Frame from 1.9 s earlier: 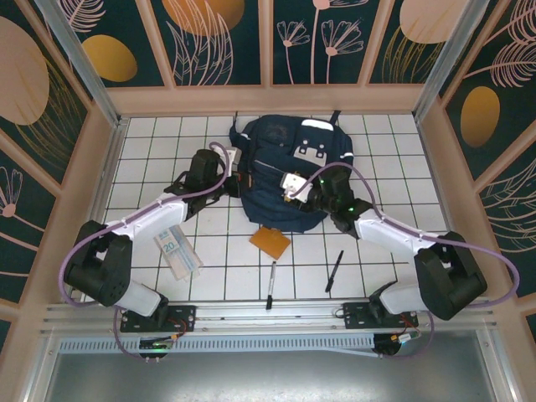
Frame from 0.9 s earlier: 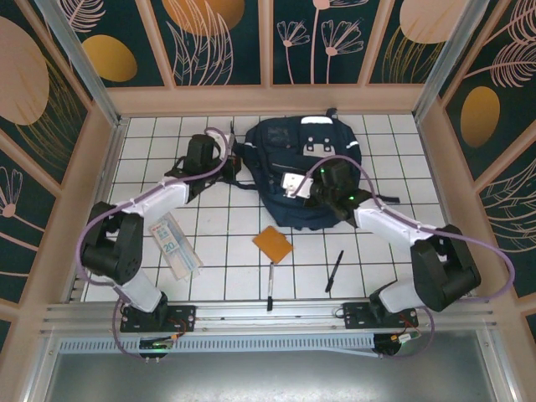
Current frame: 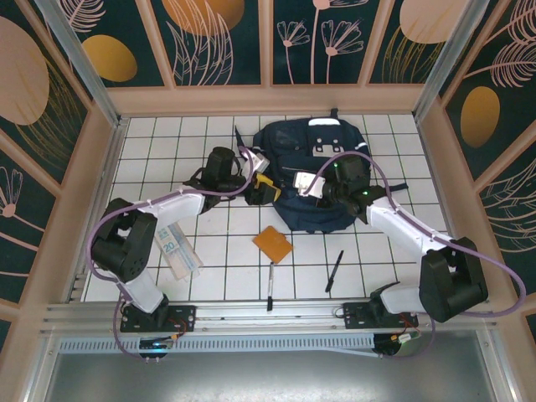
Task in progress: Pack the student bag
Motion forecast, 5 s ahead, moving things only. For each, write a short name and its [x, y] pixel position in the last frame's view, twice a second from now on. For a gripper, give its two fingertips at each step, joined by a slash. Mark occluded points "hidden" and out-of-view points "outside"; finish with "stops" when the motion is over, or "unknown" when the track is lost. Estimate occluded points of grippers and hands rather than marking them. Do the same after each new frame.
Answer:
navy blue backpack: [312, 173] [312, 176] [312, 176] [312, 176] [309, 176] [308, 178] [306, 178] [305, 175] stops
robot's left gripper: [278, 192]/[283, 199] [281, 193]/[283, 202] [286, 193]/[287, 202] [286, 193]/[286, 193] [268, 177]/[268, 177] [273, 179]/[273, 179] [268, 184]/[268, 184] [262, 175]/[262, 175] [245, 166]/[251, 170] [285, 170]/[289, 188] [300, 187]/[302, 204]
robot's right gripper: [306, 187]/[306, 186] [303, 189]/[303, 189] [303, 189]/[304, 188] [305, 189]/[305, 188] [306, 192]/[309, 185] [280, 187]/[291, 173] [284, 187]/[284, 187] [291, 184]/[291, 184] [291, 173]/[315, 159] [358, 153]/[379, 176] [358, 187]/[375, 209]

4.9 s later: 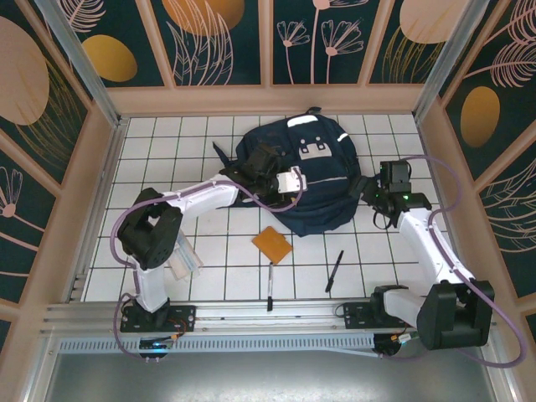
navy blue backpack: [301, 173] [299, 168] [297, 163] [297, 160] [299, 158] [299, 156] [299, 153] [291, 152] [276, 153] [283, 159] [283, 160]
orange wallet: [272, 245] [272, 245] [272, 245] [272, 245] [271, 245] [272, 241] [281, 221] [288, 194] [293, 169] [308, 154] [294, 163]
robot's left gripper: [300, 187]/[301, 207] [302, 178]/[302, 178] [286, 145]/[286, 145] [284, 157]/[284, 157] [284, 159]/[284, 159] [282, 159]/[282, 159] [282, 158]/[282, 158] [282, 151]/[282, 151] [279, 148]/[279, 148] [279, 145]/[279, 145] [278, 150]/[278, 150]
robot's right gripper: [363, 185]/[381, 208] [338, 198]/[352, 215] [306, 217]/[321, 227] [265, 248]/[292, 249] [265, 249]/[293, 247] [267, 247]/[293, 244] [273, 227]/[290, 230] [305, 183]/[314, 197] [298, 165]/[303, 180] [309, 150]/[314, 166] [305, 150]/[309, 172]

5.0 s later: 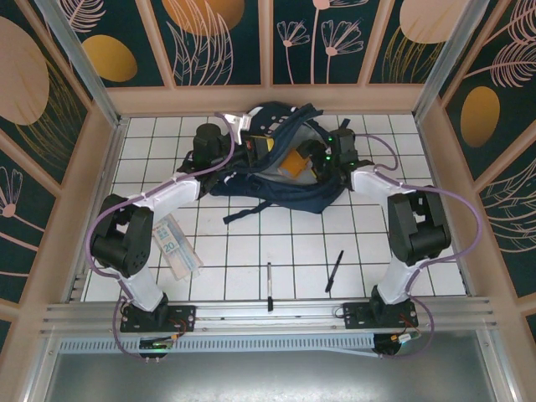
navy blue backpack: [283, 160] [283, 160] [282, 160] [281, 160] [278, 159] [267, 154] [265, 155] stops
orange wallet: [294, 163] [285, 163] [278, 162] [277, 162] [275, 163] hidden hidden hidden hidden hidden hidden
robot's right gripper: [304, 150]/[308, 172] [296, 159]/[300, 171] [271, 149]/[271, 149] [287, 147]/[287, 154] [278, 164]/[279, 169] [264, 153]/[264, 153] [262, 152]/[261, 159] [266, 150]/[267, 152] [251, 155]/[251, 160] [248, 138]/[246, 144] [282, 144]/[279, 157]

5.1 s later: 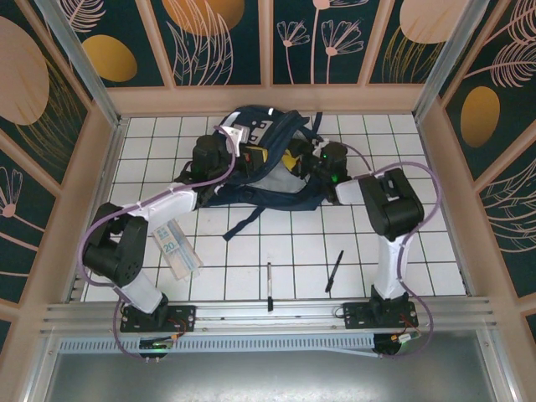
clear plastic ruler set case: [175, 246] [175, 246] [175, 246] [175, 246] [175, 246] [182, 243] [191, 240] [199, 236] [204, 235] [208, 221] [209, 214]
robot's left gripper: [272, 159]/[272, 159] [271, 169]/[280, 170] [193, 167]/[218, 158] [173, 214]/[195, 198] [158, 231]/[178, 211] [163, 251]/[179, 230] [175, 237]/[178, 232] [192, 228]/[193, 226] [197, 225]/[197, 225] [201, 211]/[201, 211] [203, 208]/[203, 206]
robot's right gripper: [287, 144]/[283, 157] [312, 144]/[315, 160] [288, 180]/[300, 191] [254, 210]/[270, 216] [256, 208]/[272, 214] [225, 212]/[240, 216] [200, 235]/[214, 238] [193, 233]/[209, 239] [214, 214]/[230, 224] [206, 216]/[215, 226] [205, 213]/[205, 213]

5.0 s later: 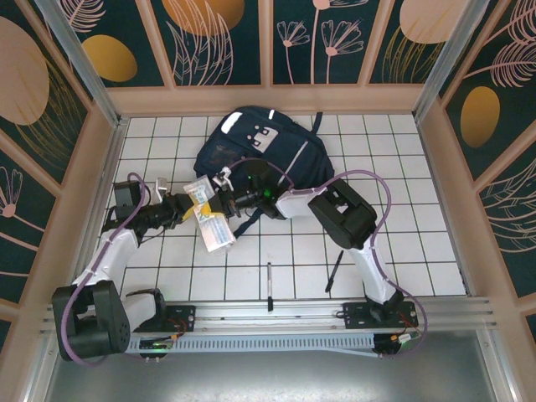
navy blue backpack: [264, 160] [264, 160] [264, 160] [263, 160] [268, 163] [281, 172] [284, 177] stops
clear plastic ruler set case: [209, 214] [279, 186] [355, 171] [374, 180] [366, 179] hidden hidden hidden hidden hidden hidden
robot's left gripper: [202, 208]/[203, 205] [212, 175]/[222, 171] [291, 160]/[307, 168] [295, 176]/[311, 182] [296, 153]/[296, 153] [299, 136]/[299, 136] [305, 142]/[305, 142] [304, 140]/[304, 140] [302, 149]/[302, 149] [290, 164]/[306, 169] [248, 188]/[264, 187]
robot's right gripper: [205, 212]/[205, 213] [275, 168]/[276, 170] [373, 165]/[374, 167] [378, 176]/[379, 178] [342, 171]/[342, 173] [292, 154]/[292, 156] [277, 153]/[277, 155] [276, 148]/[279, 164] [301, 158]/[306, 175] [341, 181]/[349, 197] [286, 199]/[301, 206]

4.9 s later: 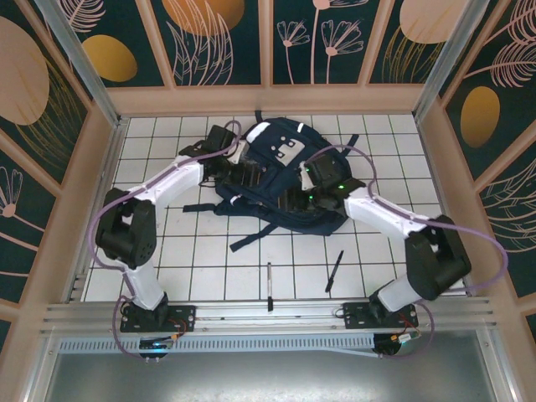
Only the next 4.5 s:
navy blue backpack: [285, 178] [274, 171] [265, 175] [263, 177] [264, 178] [265, 178] [265, 178] [263, 179] [258, 178] [252, 178]
robot's left gripper: [247, 183]/[262, 183] [246, 200]/[258, 197] [252, 204]/[264, 208] [250, 210]/[254, 226] [253, 210]/[253, 210] [254, 211]/[254, 211] [253, 209]/[253, 209] [247, 208]/[247, 208] [235, 205]/[235, 205] [235, 204]/[235, 204]
robot's right gripper: [285, 200]/[299, 208] [290, 193]/[304, 198] [292, 175]/[303, 181] [281, 197]/[292, 206] [276, 199]/[284, 208] [266, 201]/[272, 208] [274, 203]/[275, 203] [313, 194]/[313, 194] [315, 197]/[323, 204] [300, 198]/[309, 203]

